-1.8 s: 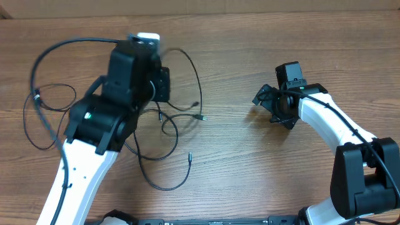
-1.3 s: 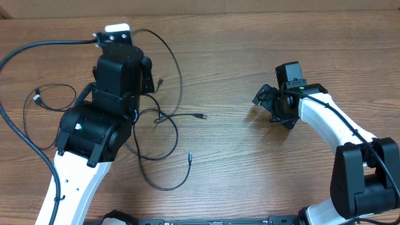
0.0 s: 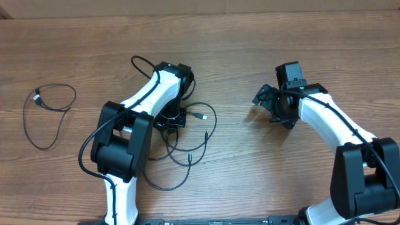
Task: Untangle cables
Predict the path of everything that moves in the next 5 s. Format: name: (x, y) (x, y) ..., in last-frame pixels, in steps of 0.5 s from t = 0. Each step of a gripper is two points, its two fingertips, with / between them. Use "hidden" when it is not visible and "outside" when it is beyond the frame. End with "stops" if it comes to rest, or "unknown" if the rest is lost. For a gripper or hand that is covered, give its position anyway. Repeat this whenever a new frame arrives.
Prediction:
black USB-A cable: (189, 133) (189, 133) (189, 133) (189, 132) (187, 132) (187, 133) (189, 134) (191, 136) (189, 135) (150, 90) (118, 91)
robot's left gripper: (163, 134)/(167, 134) (153, 131)/(175, 133) (158, 128)/(173, 130) (157, 130)/(170, 132) (161, 131)/(170, 130) (163, 129)/(164, 129) (168, 141)/(171, 140) (157, 137)/(172, 137) (164, 136)/(164, 136) (146, 87)/(146, 87) (46, 96)/(46, 96)

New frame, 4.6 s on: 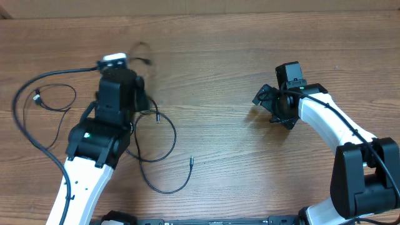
black USB-A cable: (140, 79) (112, 94) (84, 110) (71, 116) (79, 111) stops
robot's left gripper: (126, 84)/(126, 84) (40, 102)/(40, 102) (58, 128)/(62, 124) (77, 111)/(102, 92) (119, 116)/(143, 102) (153, 124)/(178, 118) (172, 127)/(199, 126) (173, 129)/(200, 127) (171, 132)/(198, 130) (170, 131)/(191, 130) (127, 142)/(152, 134)

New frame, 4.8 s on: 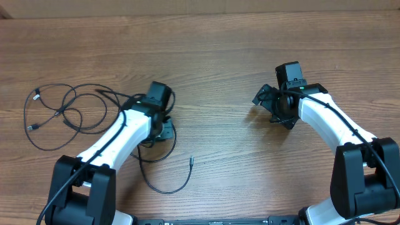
black cable with small silver plugs: (152, 143) (157, 141) (175, 139) (194, 142) (194, 142) (194, 142) (194, 142) (194, 142) (194, 142) (195, 135) (197, 125)
robot's left gripper: (159, 135)/(160, 135) (122, 148)/(143, 139) (165, 146)/(166, 146) (154, 137)/(167, 135) (180, 141)/(192, 144) (201, 166)/(211, 172) (205, 178)/(214, 183) (208, 175)/(216, 181) (213, 174)/(219, 180) (220, 174)/(221, 174) (216, 120)/(216, 120)

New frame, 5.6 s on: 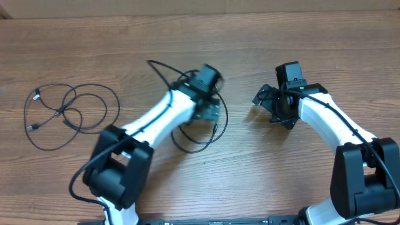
robot's left gripper: (183, 110)/(211, 112) (173, 107)/(185, 106) (169, 105)/(186, 103) (180, 108)/(181, 108) (178, 109)/(185, 108) (180, 107)/(181, 107) (177, 108)/(190, 106) (179, 112)/(179, 112) (166, 112)/(192, 110) (177, 107)/(185, 107) (178, 115)/(186, 114)

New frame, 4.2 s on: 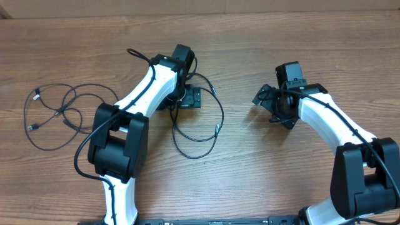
black cable with small silver plugs: (196, 116) (201, 116) (202, 117) (161, 115) (111, 113) (89, 120) (88, 124) stops
robot's left gripper: (167, 108)/(194, 106) (174, 110)/(188, 109) (183, 114)/(183, 114) (158, 74)/(158, 74) (78, 90)/(79, 90) (67, 119)/(91, 98) (90, 110)/(113, 91) (135, 104)/(159, 94) (139, 104)/(164, 96) (139, 104)/(164, 96) (131, 92)/(160, 88)

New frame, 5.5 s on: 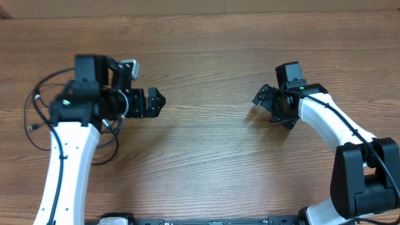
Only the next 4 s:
robot's left gripper: (136, 103)/(164, 101) (149, 103)/(175, 109) (152, 118)/(177, 128) (149, 130)/(175, 141) (140, 132)/(169, 143) stops

